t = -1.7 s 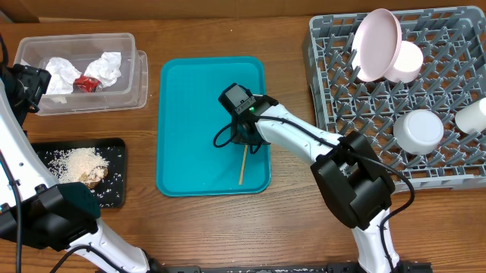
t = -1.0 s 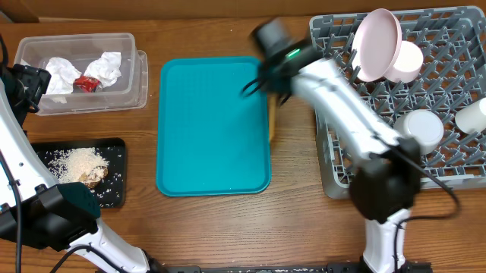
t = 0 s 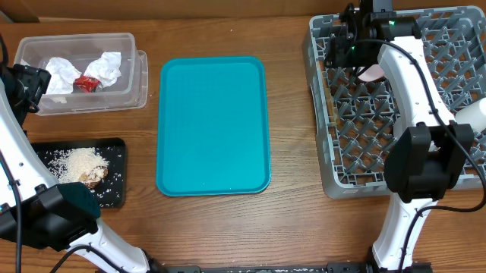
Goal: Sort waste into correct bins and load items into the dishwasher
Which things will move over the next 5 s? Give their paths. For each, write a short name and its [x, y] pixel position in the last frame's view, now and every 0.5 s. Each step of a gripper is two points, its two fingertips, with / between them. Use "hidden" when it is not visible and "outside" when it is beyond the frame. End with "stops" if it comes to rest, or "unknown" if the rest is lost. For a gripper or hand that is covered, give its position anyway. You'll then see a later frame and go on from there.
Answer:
robot's right gripper: [328, 58]/[347, 57] [338, 62]/[361, 66] [356, 101]/[383, 106] [345, 160]/[386, 168] [344, 167]/[385, 175] [313, 153]/[349, 153] [304, 168]/[335, 158] [325, 161]/[359, 151] [343, 155]/[379, 151] [353, 153]/[394, 150] [357, 152]/[399, 151]

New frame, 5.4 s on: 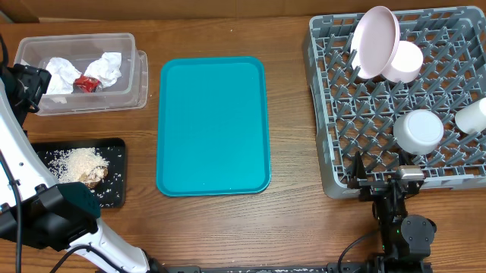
robot's left gripper: [26, 135]/[43, 94] [26, 135]/[43, 94] [32, 132]/[54, 93] [83, 127]/[116, 96] [127, 140]/[164, 130] [136, 155]/[174, 153] [129, 163]/[167, 158] stops

